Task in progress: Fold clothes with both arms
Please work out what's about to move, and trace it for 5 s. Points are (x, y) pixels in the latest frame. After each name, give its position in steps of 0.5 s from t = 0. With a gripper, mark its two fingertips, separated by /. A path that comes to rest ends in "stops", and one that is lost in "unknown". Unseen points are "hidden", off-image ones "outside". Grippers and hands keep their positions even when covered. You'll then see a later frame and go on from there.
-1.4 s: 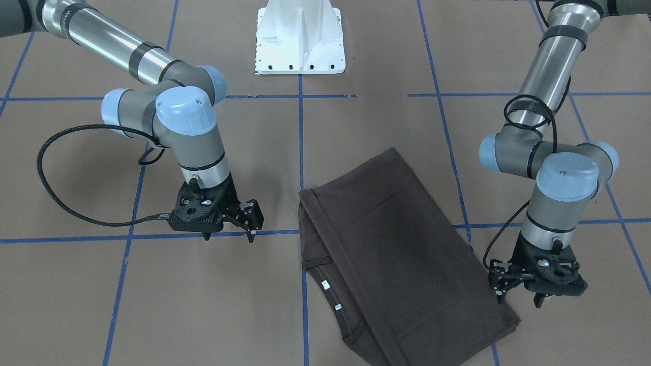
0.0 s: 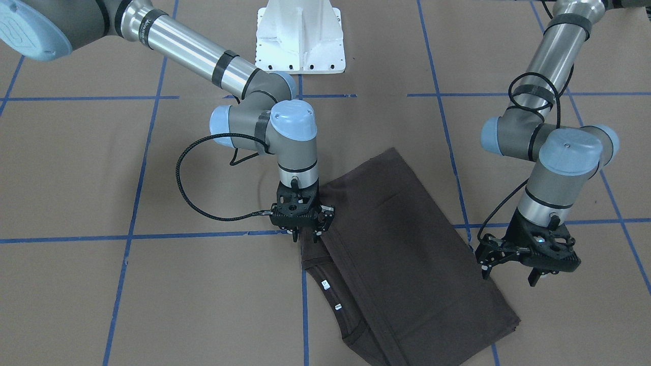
dark brown T-shirt: (400, 268) (400, 268) (400, 268) (400, 268) (400, 268) (400, 268) (400, 268) (400, 268) (395, 264) (381, 252) (359, 234)
robot's left gripper: (528, 283)/(485, 276) (528, 283)/(486, 276) (528, 283)/(486, 276) (528, 282)/(486, 276) (528, 282)/(485, 276) (528, 282)/(486, 275) (529, 281)/(486, 275) (529, 281)/(487, 275) (529, 281)/(487, 275) (513, 276)/(472, 270) (507, 274)/(465, 267)
robot's right gripper: (315, 241)/(296, 240) (314, 242)/(296, 241) (311, 243)/(299, 242) (304, 243)/(304, 243) (305, 243)/(305, 243) (314, 243)/(293, 242) (314, 243)/(293, 241) (309, 243)/(299, 242) (307, 242)/(306, 241) (302, 220)/(301, 220) (281, 174)/(280, 174)

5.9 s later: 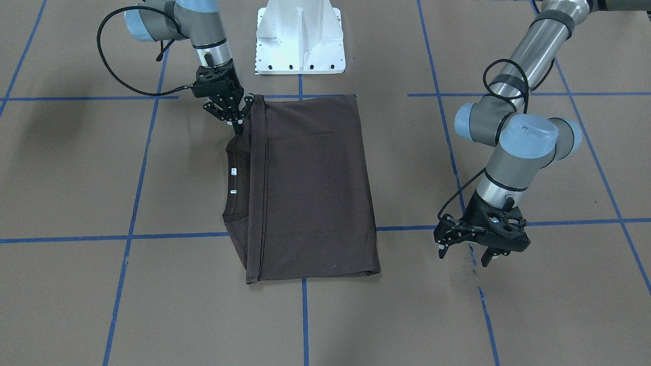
robot's right gripper: (240, 133)/(239, 133) (253, 125)/(236, 128) (270, 107)/(239, 117) (273, 96)/(246, 106) (267, 100)/(252, 105) (267, 98)/(253, 104) (261, 102)/(261, 102) (253, 104)/(252, 104) (244, 104)/(243, 104) (245, 100)/(242, 100) (257, 96)/(229, 101)

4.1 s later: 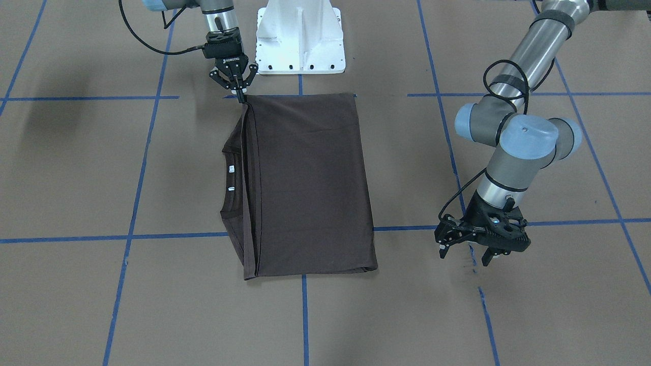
robot's left gripper: (481, 263)/(442, 256) (481, 263)/(442, 255) (480, 263)/(442, 255) (476, 261)/(438, 253) (475, 260)/(437, 253) (475, 260)/(437, 253) (474, 260)/(436, 253) (474, 260)/(436, 252) (471, 258)/(433, 251) (426, 219)/(392, 213) (388, 140)/(360, 134)
robot's right gripper: (244, 103)/(243, 103) (250, 98)/(238, 100) (257, 98)/(226, 104) (267, 110)/(235, 115) (263, 111)/(232, 115) (258, 113)/(226, 117) (244, 119)/(212, 122) (224, 129)/(191, 130) (227, 138)/(191, 140) (253, 133)/(218, 137) (250, 119)/(218, 123)

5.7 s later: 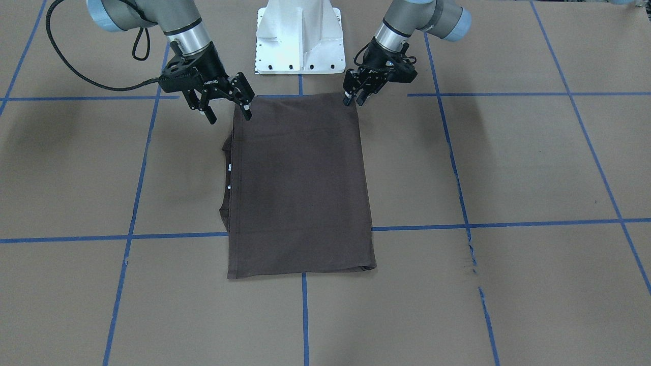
robot's left gripper: (358, 105)/(345, 105) (356, 101)/(343, 101) (355, 99)/(342, 100) (352, 99)/(341, 99) (349, 97)/(341, 97) (344, 96)/(342, 96) stops
robot's right gripper: (248, 120)/(216, 123) (248, 120)/(216, 124) (247, 121)/(215, 124) (247, 121)/(215, 125) (247, 121)/(215, 125) (248, 122)/(216, 125) (261, 117)/(231, 113) (263, 110)/(234, 102) stops

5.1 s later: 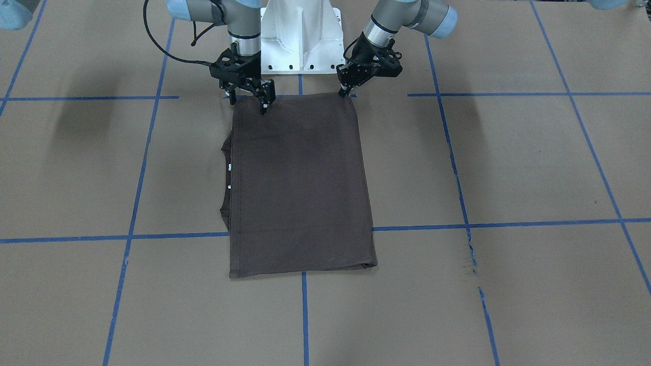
dark brown T-shirt: (298, 185) (298, 185) (298, 185) (298, 185) (298, 183) (297, 171) (296, 158) (297, 148) (300, 139) (302, 134) (303, 140)
robot's left gripper: (342, 97)/(341, 97) (342, 96)/(341, 96) (342, 96)/(341, 96) (342, 96)/(341, 96) (342, 96)/(341, 96) (341, 96)/(341, 96) (337, 82)/(336, 82) (339, 18)/(338, 18) (338, 29)/(337, 29) (348, 93)/(347, 93) (358, 154)/(357, 154)
robot's right gripper: (262, 114)/(235, 105) (262, 115)/(236, 106) (263, 115)/(238, 105) (262, 114)/(241, 106) (258, 114)/(247, 110) (253, 113)/(252, 113) (256, 101)/(255, 101) (247, 50)/(246, 49) (246, 68)/(245, 68) (257, 117)/(256, 116) (267, 160)/(265, 160)

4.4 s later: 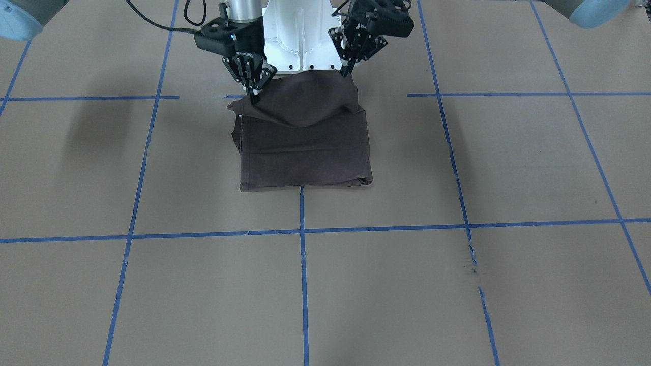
dark brown T-shirt: (302, 132) (303, 138) (303, 144) (304, 150) (304, 155) (304, 160) (302, 164) (297, 167) (293, 171) stops
robot's left gripper: (345, 77)/(344, 77) (356, 141)/(354, 142) (363, 174)/(362, 174) (366, 178)/(365, 178) (373, 177)/(360, 178) (387, 175)/(353, 175) (386, 174)/(352, 174) (386, 174)/(352, 173) (386, 175)/(352, 176) (383, 185)/(350, 186) (398, 198)/(365, 202)
robot's right gripper: (255, 104)/(253, 103) (264, 152)/(263, 151) (267, 174)/(266, 173) (265, 178)/(263, 177) (269, 183)/(251, 177) (285, 174)/(252, 167) (281, 178)/(247, 174) (255, 204)/(219, 200) (229, 222)/(190, 220) (228, 219)/(187, 219) (225, 219)/(184, 218)

